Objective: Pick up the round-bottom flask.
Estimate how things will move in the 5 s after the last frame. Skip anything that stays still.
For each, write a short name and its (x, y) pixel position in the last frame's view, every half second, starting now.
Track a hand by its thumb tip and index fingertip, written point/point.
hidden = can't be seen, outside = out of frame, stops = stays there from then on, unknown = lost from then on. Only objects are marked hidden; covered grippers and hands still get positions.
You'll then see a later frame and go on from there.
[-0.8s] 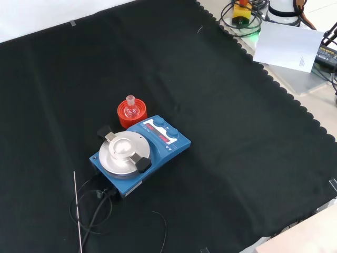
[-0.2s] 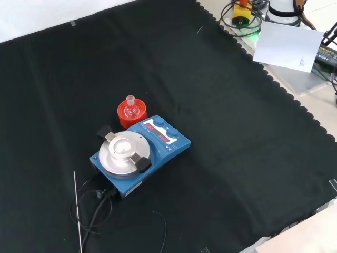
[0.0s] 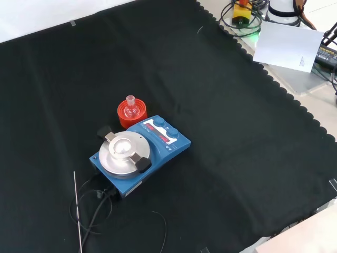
white five-fingered robot hand: outside outside outside (143, 31)/(113, 26) (138, 31)/(106, 23) (138, 60)/(109, 55) (138, 81)/(110, 79) (138, 89)/(112, 86) (141, 95)/(116, 92) (142, 100)/(120, 98) (142, 101)/(123, 99)

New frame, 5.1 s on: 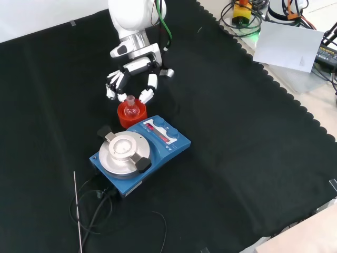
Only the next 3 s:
clear glass round-bottom flask: (132, 108) (132, 108) (132, 108) (130, 108) (127, 104) (127, 99) (129, 96)
white five-fingered robot hand: (142, 101)/(124, 99) (141, 102)/(123, 100) (140, 103)/(123, 100) (138, 104)/(126, 101) (136, 101)/(124, 97) (136, 96)/(123, 93) (137, 93)/(124, 91)

